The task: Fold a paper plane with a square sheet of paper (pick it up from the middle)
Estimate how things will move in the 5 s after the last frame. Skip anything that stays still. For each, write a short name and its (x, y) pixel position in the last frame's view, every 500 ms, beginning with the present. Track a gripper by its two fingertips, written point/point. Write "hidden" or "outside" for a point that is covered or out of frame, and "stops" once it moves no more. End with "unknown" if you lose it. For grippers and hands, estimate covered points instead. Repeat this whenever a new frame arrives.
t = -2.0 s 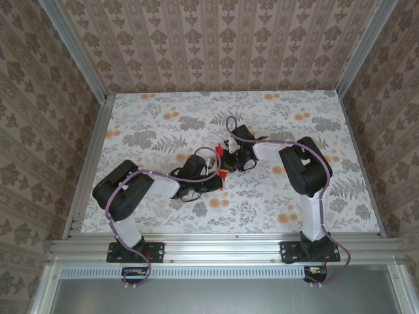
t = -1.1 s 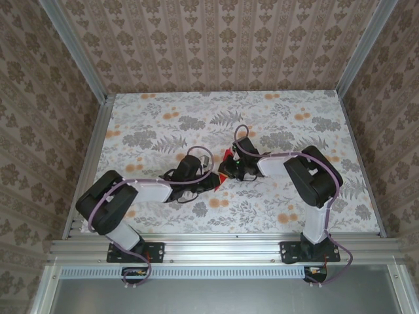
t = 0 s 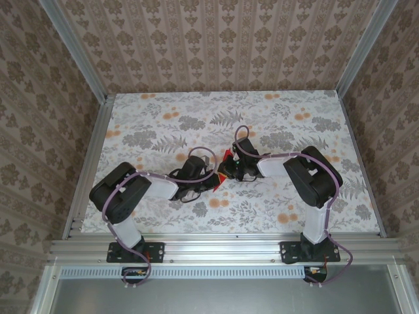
robot's left gripper: (218, 181)/(218, 181) (217, 183)/(217, 183) (217, 184)/(218, 183) (218, 184)/(218, 184) (219, 185)/(219, 185) (219, 185)/(219, 185) (219, 186)/(219, 186) (220, 186)/(220, 186) (215, 181)/(225, 182) (217, 173)/(227, 176) (219, 172)/(220, 172)
robot's right gripper: (218, 172)/(220, 173) (219, 171)/(220, 171) (220, 166)/(221, 166) (224, 155)/(226, 155) (223, 148)/(224, 149) (219, 168)/(219, 168) (220, 161)/(221, 161) (230, 145)/(231, 145) (243, 137)/(254, 142) (262, 157)/(279, 165) (259, 162)/(274, 169)

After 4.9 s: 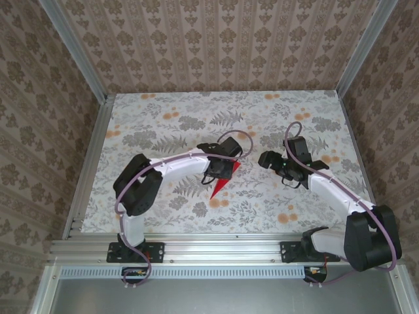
red paper plane: (225, 174) (222, 172) (217, 171) (212, 173) (210, 175) (209, 175) (210, 176) (211, 177) (213, 171) (217, 163) (220, 154)
robot's left gripper: (221, 173)/(221, 173) (212, 169)/(213, 169) (208, 171)/(208, 171) (202, 175)/(203, 175) (200, 177)/(201, 177) (200, 177)/(201, 177) (199, 178)/(199, 178) (195, 178)/(199, 175) (173, 181)/(182, 175) (167, 186)/(177, 180) (165, 188)/(175, 182)
robot's right gripper: (261, 161)/(276, 168) (241, 171)/(255, 175) (217, 176)/(229, 178) (211, 176)/(223, 177) (207, 180)/(218, 180) (208, 183)/(217, 183) (206, 184)/(212, 184) (213, 184)/(215, 184) (212, 183)/(215, 183) (215, 172)/(216, 172) (221, 162)/(224, 161)

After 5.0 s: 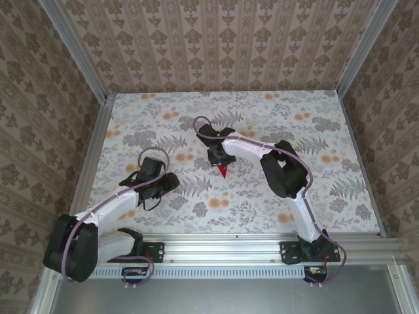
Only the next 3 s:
robot's left gripper: (165, 188)/(175, 182) (164, 188)/(174, 182) (150, 170)/(164, 162) (116, 157)/(139, 146) (113, 164)/(137, 159) (125, 153)/(147, 152) (126, 149)/(149, 148)
robot's right gripper: (221, 162)/(224, 161) (220, 162)/(223, 162) (220, 135)/(238, 135) (290, 138)/(316, 144) (295, 150)/(319, 155) (284, 144)/(307, 146) (282, 143)/(305, 145)

